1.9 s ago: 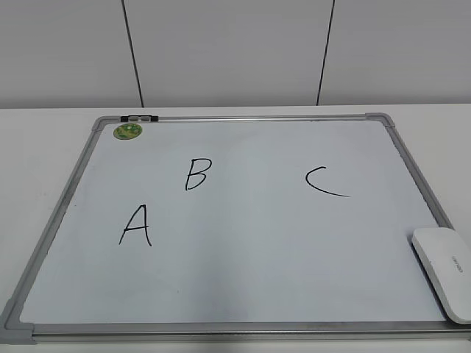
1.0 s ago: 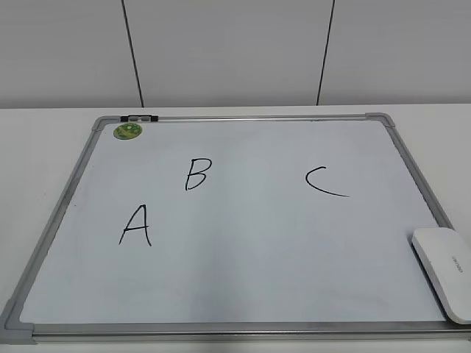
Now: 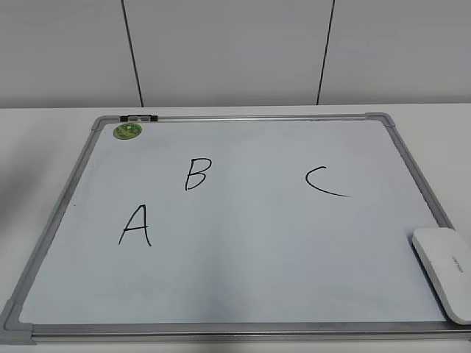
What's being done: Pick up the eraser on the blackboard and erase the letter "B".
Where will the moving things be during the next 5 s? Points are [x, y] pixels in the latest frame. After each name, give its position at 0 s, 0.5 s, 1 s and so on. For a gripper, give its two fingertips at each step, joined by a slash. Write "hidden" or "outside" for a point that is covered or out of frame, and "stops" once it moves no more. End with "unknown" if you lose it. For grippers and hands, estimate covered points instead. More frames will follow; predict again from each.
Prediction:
left gripper: outside outside outside [40, 200]/[66, 196] [47, 203]/[69, 200] [59, 204]/[68, 201] stops

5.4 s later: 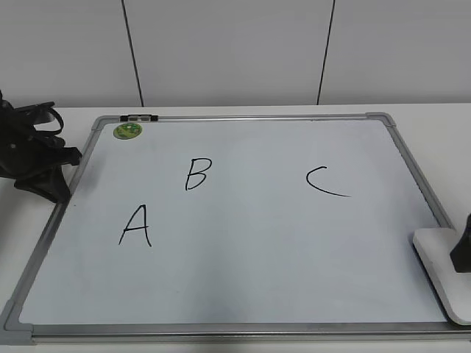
white board eraser: [452, 274] [452, 274] [452, 274] [452, 274] [452, 274] [445, 256] [414, 211] [319, 171] [260, 164] [241, 164] [229, 165]
right gripper: [456, 270]/[470, 263] [435, 273]/[470, 266] [430, 278]/[470, 269] [428, 279]/[470, 271] [429, 278]/[470, 269] [422, 259]/[465, 249] [387, 214]/[433, 200] [296, 174]/[337, 158] [239, 168]/[276, 152] [221, 168]/[257, 153] [209, 168]/[243, 153]

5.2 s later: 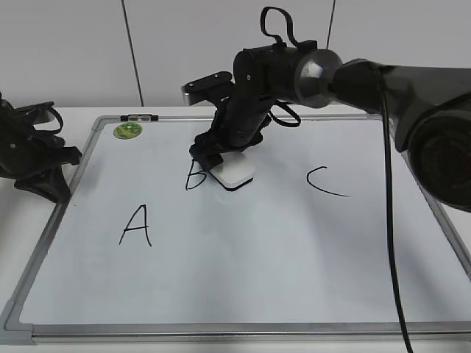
white board eraser: [224, 165] [194, 177] [194, 177] [227, 160] [271, 145] [331, 132] [388, 128] [429, 173] [427, 178] [423, 182] [418, 187]
right gripper: [205, 168]/[239, 154] [175, 183]/[208, 167] [174, 183]/[209, 166] [207, 166]/[243, 149] [249, 150]/[288, 134] [306, 137]/[350, 121] [361, 132]/[408, 117] [402, 173]/[449, 166] [402, 178]/[447, 172] [399, 181]/[443, 176] [395, 187]/[439, 182]

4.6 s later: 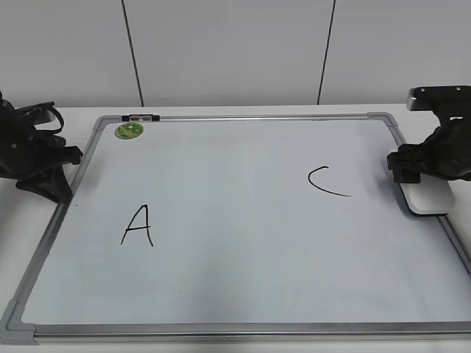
left gripper: [63, 204]/[69, 201] [63, 204]/[70, 201] [63, 204]/[71, 201] [54, 181]/[74, 177] [30, 143]/[57, 139] outside outside outside outside outside outside
right gripper: [399, 182]/[442, 177] [394, 188]/[438, 183] [392, 176]/[442, 171] [413, 131]/[465, 126] [441, 95]/[470, 89] outside outside outside outside outside outside

